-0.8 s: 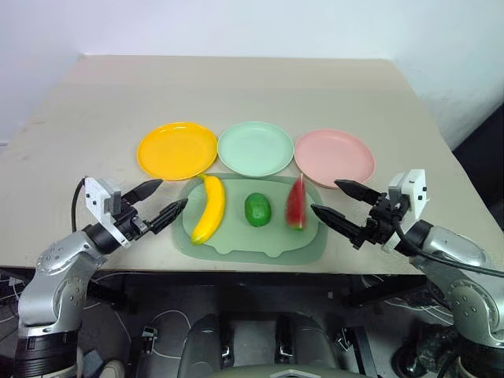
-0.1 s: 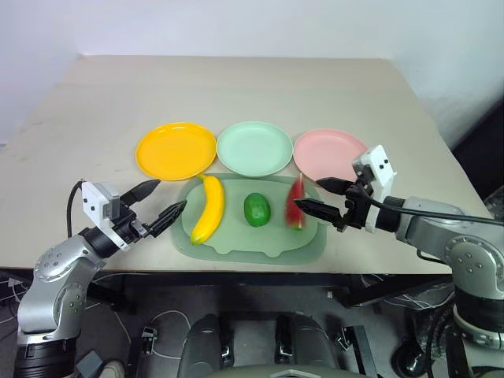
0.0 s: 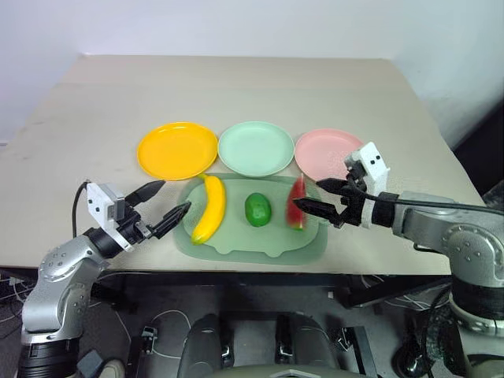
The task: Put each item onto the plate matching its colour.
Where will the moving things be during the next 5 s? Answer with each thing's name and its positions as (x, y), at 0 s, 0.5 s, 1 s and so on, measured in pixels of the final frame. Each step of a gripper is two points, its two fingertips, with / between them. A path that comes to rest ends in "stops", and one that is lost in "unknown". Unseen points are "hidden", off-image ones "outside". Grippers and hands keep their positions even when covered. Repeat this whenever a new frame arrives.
red watermelon slice: (296, 206) (296, 206) (296, 205) (297, 205) (305, 152) (320, 145) (322, 148) hidden (323, 150) stops
green lime: (257, 209) (257, 209) (257, 209) (257, 209) (257, 209) (252, 209) (252, 209) (252, 209) (252, 209) (254, 191) (258, 161)
left gripper: (166, 181)/(191, 202) (177, 178)/(202, 199) (181, 177)/(206, 197) (182, 175)/(207, 195) (184, 172)/(208, 192) (182, 176)/(208, 196) (176, 177)/(202, 198) (171, 176)/(197, 197) (170, 174)/(196, 196) stops
right gripper: (315, 183)/(292, 200) (303, 191)/(285, 199) (299, 198)/(279, 205) (301, 200)/(283, 211) (307, 154)/(294, 160) (323, 145)/(310, 150) (331, 138)/(313, 142) (303, 156)/(281, 165) (270, 188)/(247, 199) (263, 185)/(242, 194) (265, 158)/(246, 167)

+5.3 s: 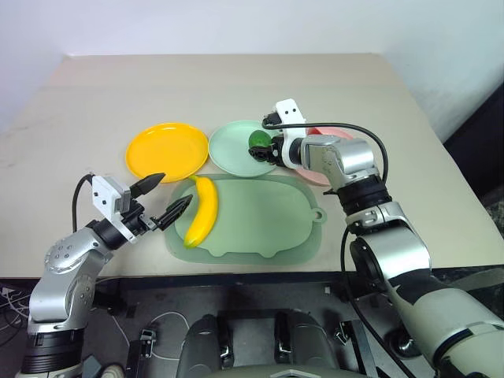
red watermelon slice: (323, 150) hidden (325, 149) (327, 149) (333, 150) stops
yellow banana: (205, 211) (205, 211) (205, 211) (206, 211) (210, 209) (210, 209) (212, 209) (217, 196) (195, 152) (161, 144) (166, 148)
left gripper: (165, 173)/(193, 195) (164, 176)/(191, 196) (158, 173)/(188, 192) (160, 178)/(193, 191) (184, 188)/(216, 194) (191, 194)/(225, 198) (200, 199)/(233, 203) (207, 191)/(230, 196) (184, 149)/(206, 152) (152, 135)/(172, 135) (157, 139)/(178, 139)
right gripper: (265, 143)/(249, 151) (262, 139)/(239, 147) (263, 145)/(240, 163) (278, 168)/(258, 197) (272, 163)/(254, 195) (276, 170)/(259, 204) (281, 177)/(264, 212) (285, 181)/(269, 216) (284, 182)/(269, 218) (278, 180)/(263, 215) (276, 176)/(261, 211)

